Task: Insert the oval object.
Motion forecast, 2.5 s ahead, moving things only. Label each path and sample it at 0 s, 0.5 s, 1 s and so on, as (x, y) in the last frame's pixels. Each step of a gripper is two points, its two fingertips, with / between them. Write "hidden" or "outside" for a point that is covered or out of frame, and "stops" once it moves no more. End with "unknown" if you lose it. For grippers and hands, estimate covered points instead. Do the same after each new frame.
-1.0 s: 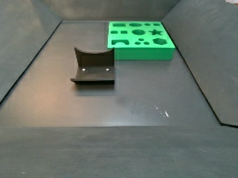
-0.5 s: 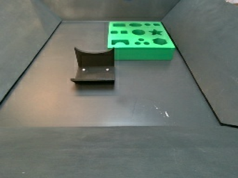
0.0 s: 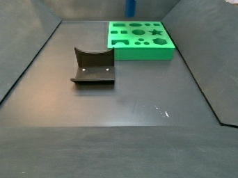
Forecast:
blue oval peg: (131, 3) (132, 7) (134, 9) (136, 10) (137, 14) (135, 22)
robot gripper: outside (136, 8)/(132, 6) (136, 8)/(133, 6) (137, 10)/(136, 7) (138, 14)/(137, 12) (135, 20)/(135, 18)

